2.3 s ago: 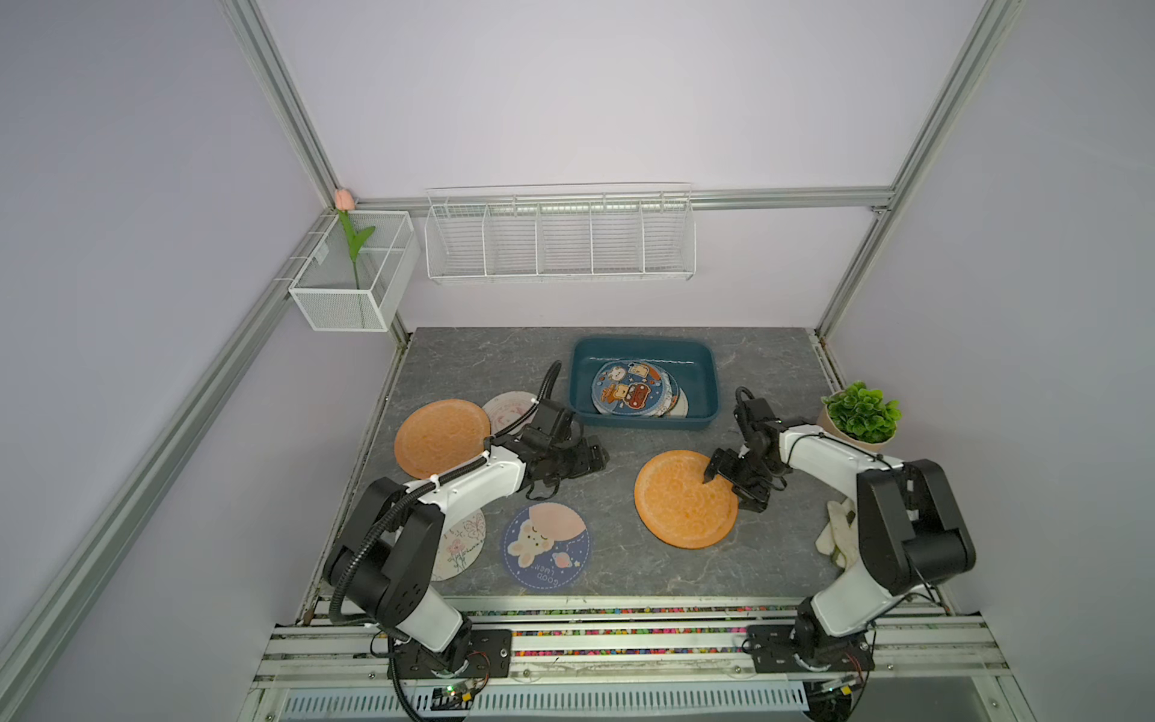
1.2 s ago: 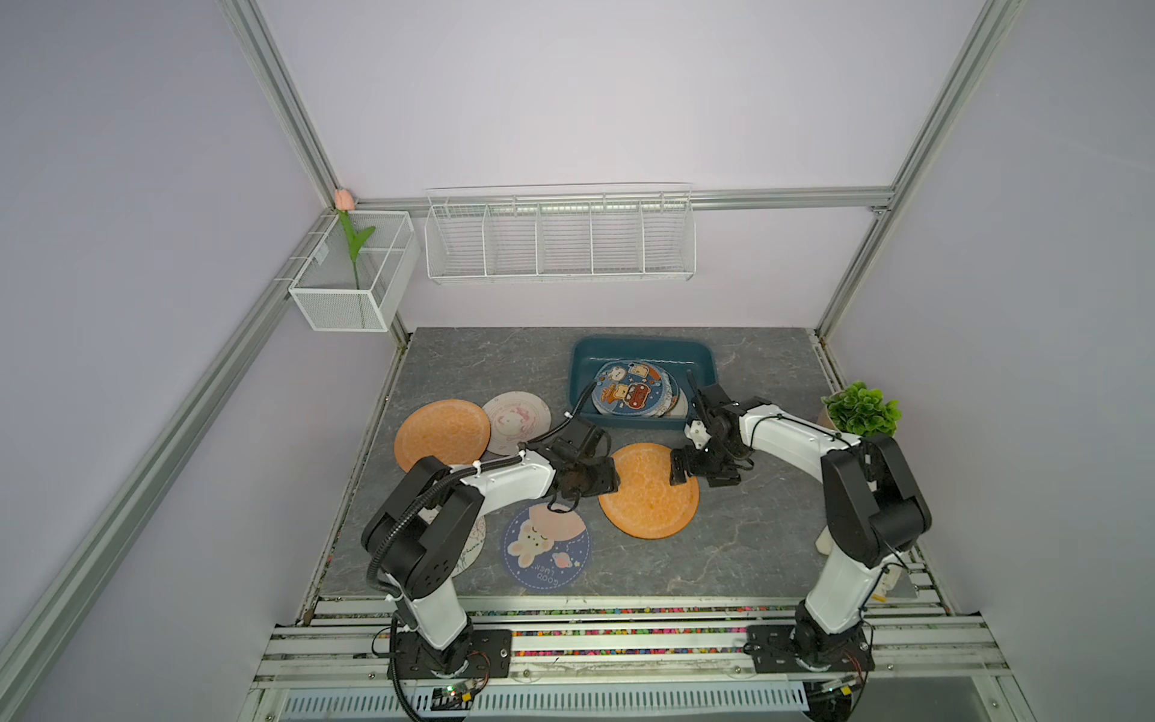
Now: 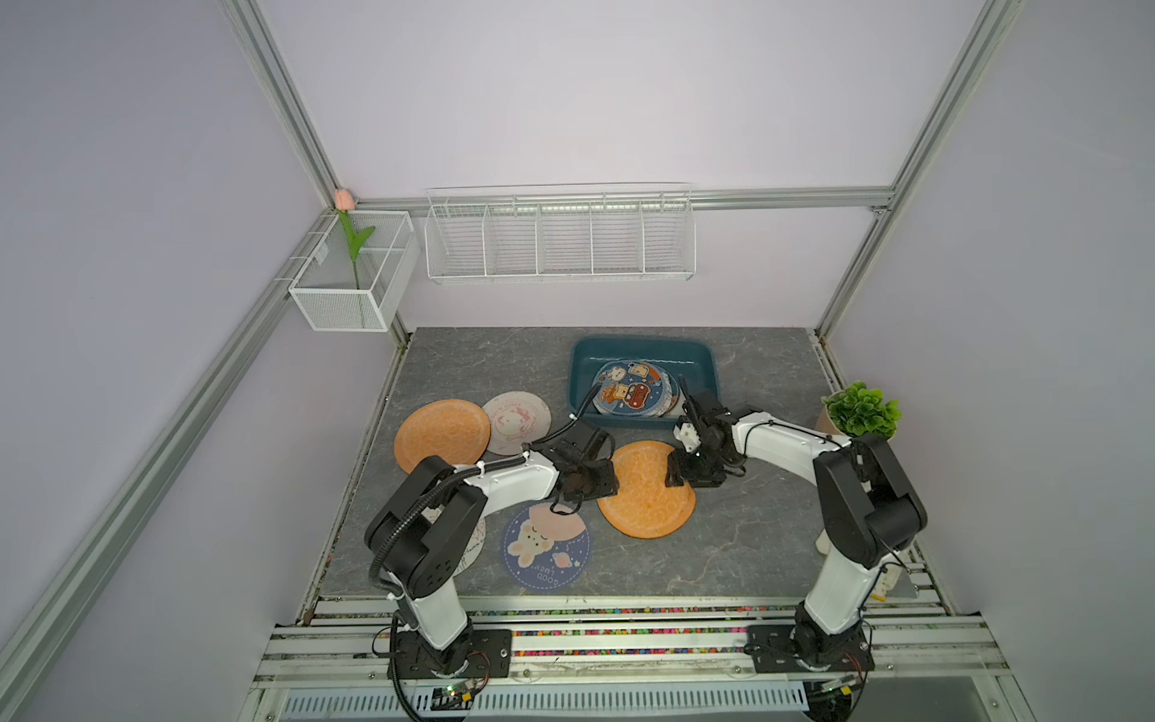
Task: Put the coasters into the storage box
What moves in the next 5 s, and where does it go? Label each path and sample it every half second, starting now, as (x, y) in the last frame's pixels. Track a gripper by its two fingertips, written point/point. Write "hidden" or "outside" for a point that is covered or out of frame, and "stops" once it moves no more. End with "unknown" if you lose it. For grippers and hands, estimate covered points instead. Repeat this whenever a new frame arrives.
orange round coaster: (646, 489) (644, 489) (644, 483) (649, 426) (637, 376) (630, 377) stops
blue bunny coaster: (545, 545) (545, 545) (545, 545) (545, 545) (545, 545) (545, 545) (545, 545) (545, 545) (547, 545) (563, 543) (596, 538)
robot's left gripper: (597, 491)/(619, 486) (596, 490)/(618, 485) (583, 483)/(612, 475) (557, 478)/(591, 465) (539, 474)/(577, 459) (527, 477)/(565, 461) (520, 490)/(559, 474) (506, 522)/(545, 500) (498, 556)/(537, 530) (515, 548)/(553, 523) (564, 527)/(603, 508)
robot's right gripper: (666, 485)/(689, 486) (670, 488)/(675, 488) (672, 486)/(677, 487) (674, 416)/(679, 417) (659, 375)/(662, 376) (656, 381)/(662, 383) (653, 387)/(684, 394) (657, 380)/(693, 387) (646, 392)/(680, 397) (646, 403)/(680, 407) (653, 419)/(687, 423)

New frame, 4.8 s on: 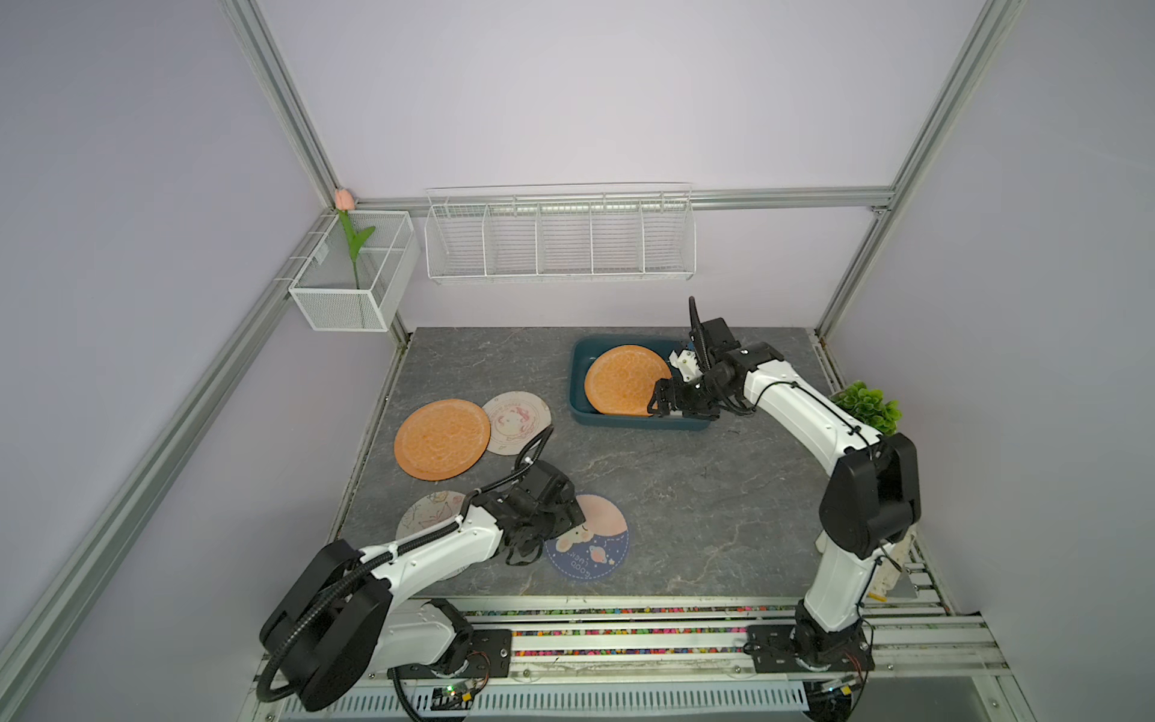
blue bunny coaster: (587, 538) (609, 538) (615, 538) (615, 538) (615, 538) (615, 538) (615, 538) (613, 512) (610, 467) (604, 406) (609, 375)
robot's left gripper: (542, 536)/(580, 513) (567, 528)/(607, 512) (560, 539)/(597, 527) (567, 542)/(602, 531) (570, 543)/(602, 532) (572, 543)/(601, 533) (572, 543)/(601, 534) (558, 536)/(594, 523) (547, 527)/(584, 512) (544, 525)/(581, 508) (533, 515)/(569, 494)
robot's right gripper: (649, 410)/(683, 415) (657, 436)/(692, 441) (649, 504)/(688, 509) (639, 523)/(678, 526) (633, 527)/(664, 529) (632, 527)/(656, 528) (641, 528)/(644, 529) (637, 514)/(639, 514) (625, 444)/(626, 444) (619, 372)/(620, 372) (620, 363)/(622, 363)

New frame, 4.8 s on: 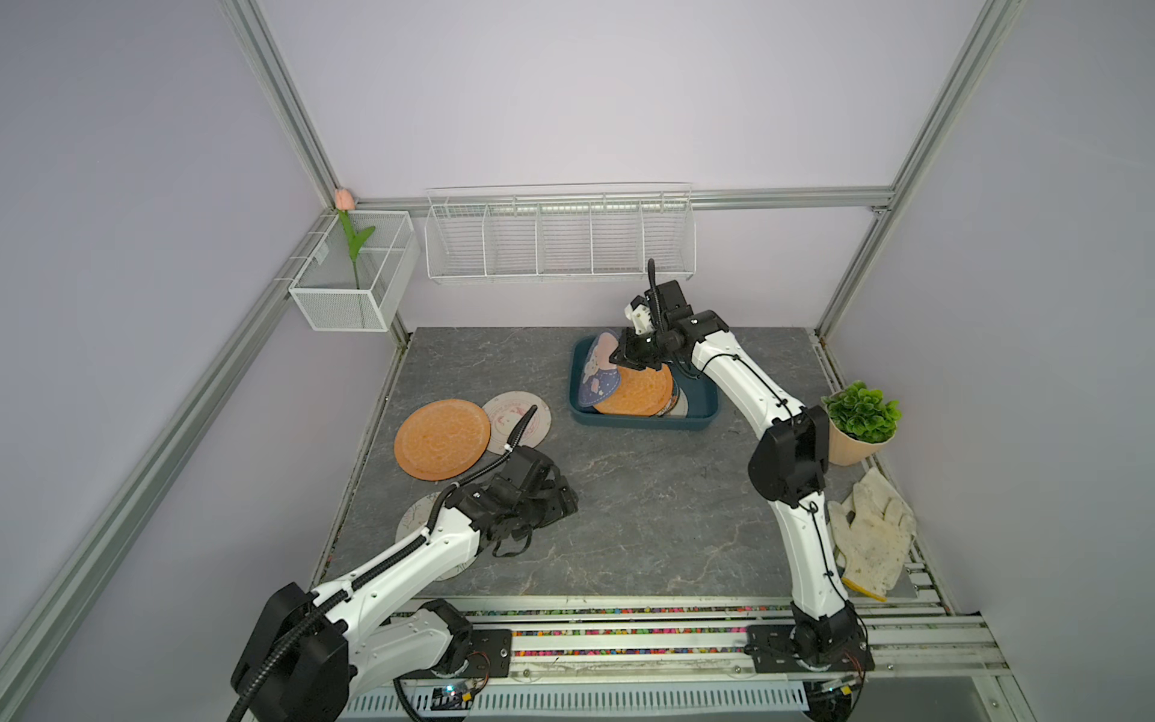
blue bunny coaster: (601, 370) (621, 383) stops
cream floral coaster: (442, 534) (442, 534) (442, 534) (442, 534) (442, 534) (442, 534) (442, 534) (457, 530) (476, 524) (531, 515) (575, 511)
robot's left gripper: (538, 517)/(574, 498) (531, 516)/(567, 495) (517, 518)/(552, 495) (434, 529)/(460, 498) (387, 547)/(402, 516) (382, 556)/(393, 527) (384, 554)/(398, 523) (399, 546)/(416, 515) (429, 534)/(450, 506) (487, 513)/(510, 490) (543, 498)/(568, 479)
robot's right gripper: (611, 359)/(613, 360) (641, 374)/(655, 378) (642, 389)/(678, 395) (636, 383)/(672, 389) (625, 398)/(661, 403) (626, 399)/(661, 404) (627, 396)/(662, 402) (628, 397)/(662, 402) (634, 405)/(668, 410) (635, 409)/(669, 415) (635, 427)/(669, 433)

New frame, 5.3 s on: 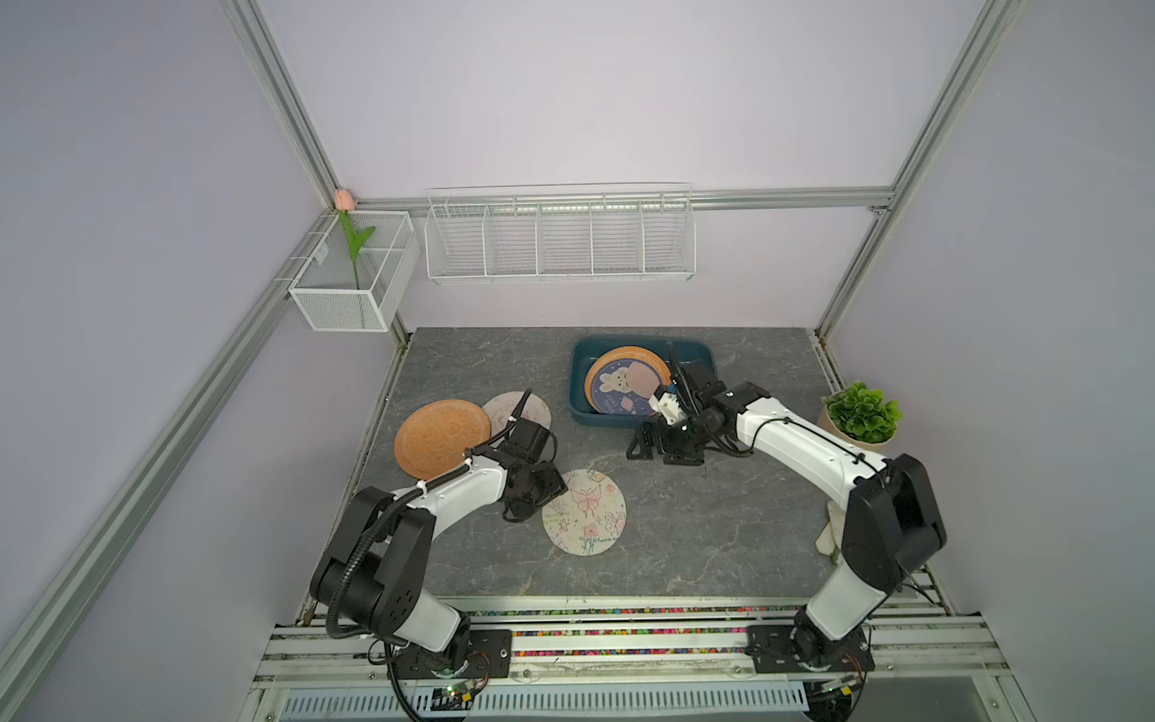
cream floral coaster: (583, 513) (584, 513) (585, 512) (590, 511) (590, 511) (599, 496) (613, 445) (617, 379) (612, 381) (624, 388) (624, 388)
robot's left gripper: (536, 509)/(563, 491) (536, 519)/(563, 504) (544, 517)/(569, 503) (550, 515)/(574, 502) (552, 514)/(575, 502) (545, 520)/(575, 504) (530, 515)/(562, 495) (529, 506)/(563, 485) (525, 502)/(559, 480) (519, 492)/(554, 469) (506, 443)/(531, 428)
robot's right gripper: (628, 456)/(663, 462) (607, 500)/(642, 500) (604, 505)/(635, 504) (607, 504)/(630, 503) (615, 505)/(622, 505) (620, 500)/(621, 500) (625, 435)/(627, 435) (620, 374)/(622, 375) (627, 371)/(629, 372) (638, 383)/(663, 389) (645, 386)/(672, 394)

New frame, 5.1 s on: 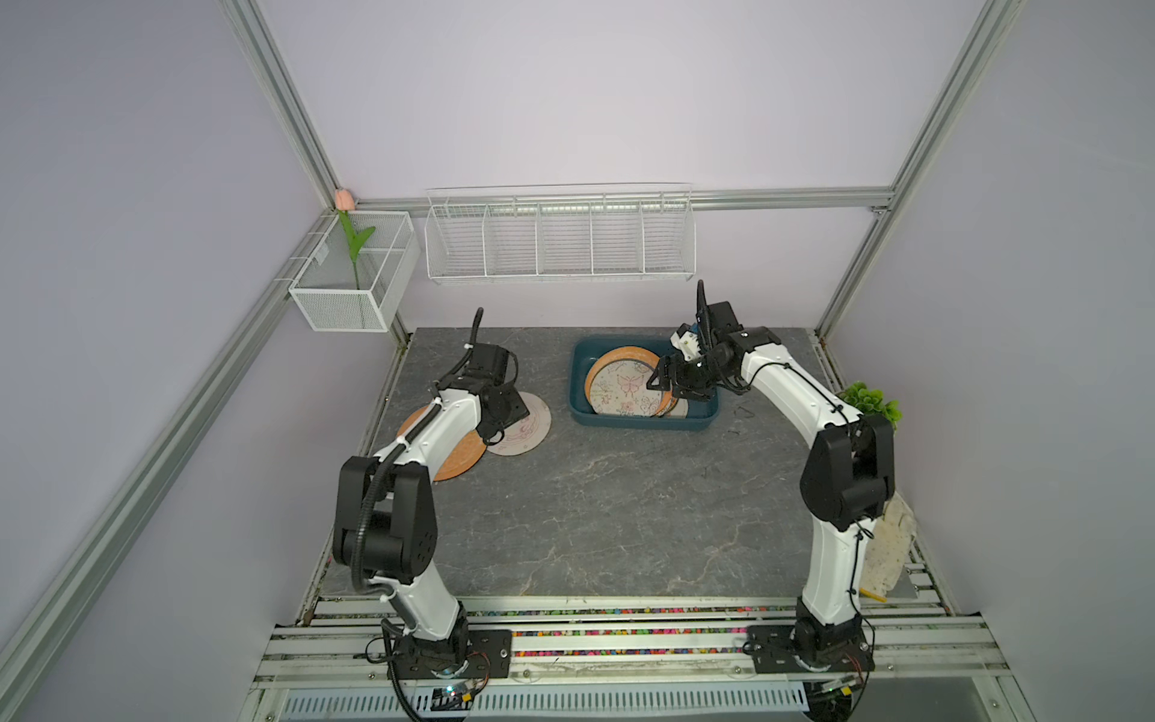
pale pink patterned coaster: (516, 422) (516, 422) (516, 422) (516, 423) (518, 443) (521, 475) (523, 496) (523, 496) (538, 495) (592, 489) (615, 489)
robot's left gripper: (499, 425)/(521, 412) (494, 394)/(506, 387) (494, 388)/(508, 382) (496, 395)/(512, 388) (511, 410)/(528, 403) (545, 449)/(564, 442) (532, 451)/(566, 437) (472, 504)/(504, 475) (481, 496)/(513, 470) (550, 486)/(586, 472) (568, 488)/(602, 478)
robot's right gripper: (648, 386)/(674, 394) (648, 401)/(674, 412) (648, 398)/(674, 408) (646, 393)/(671, 404) (646, 394)/(671, 406) (648, 398)/(673, 409) (631, 411)/(657, 420) (625, 423)/(652, 430) (625, 427)/(654, 433) (628, 437)/(657, 444) (636, 457)/(664, 463)

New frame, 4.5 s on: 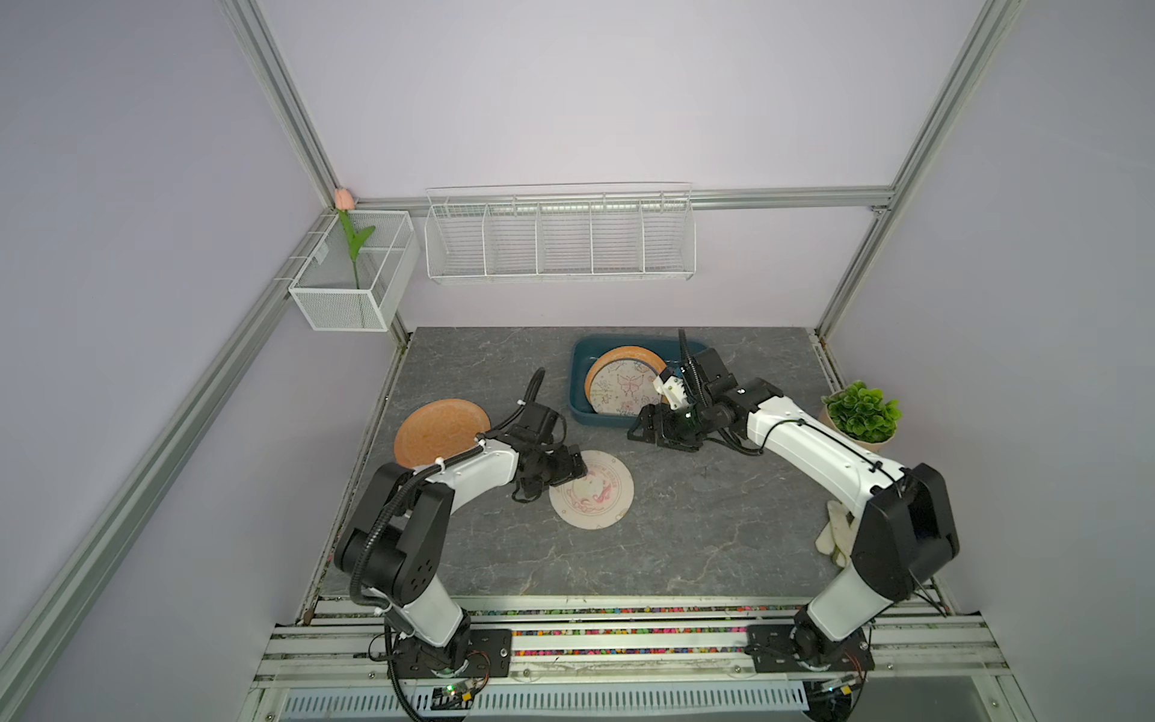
pale pink patterned coaster: (592, 489) (615, 489) (615, 489) (615, 489) (615, 489) (613, 489) (612, 490) (610, 491) (602, 427) (640, 376) (651, 371)
robot's left gripper: (550, 486)/(586, 472) (568, 488)/(602, 478) (571, 492)/(592, 486) (571, 492)/(591, 486) (571, 492)/(592, 486) (571, 492)/(592, 486) (574, 493)/(587, 490) (579, 492)/(580, 491) (599, 420)/(600, 419) (641, 363)/(642, 363) (638, 362)/(639, 362)
robot's right gripper: (628, 437)/(657, 444) (636, 457)/(664, 463) (643, 483)/(666, 486) (644, 487)/(665, 489) (639, 487)/(658, 489) (638, 487)/(653, 488) (636, 487)/(651, 488) (632, 486)/(653, 488) (646, 488)/(674, 493) (659, 479)/(689, 486) (676, 474)/(706, 485)

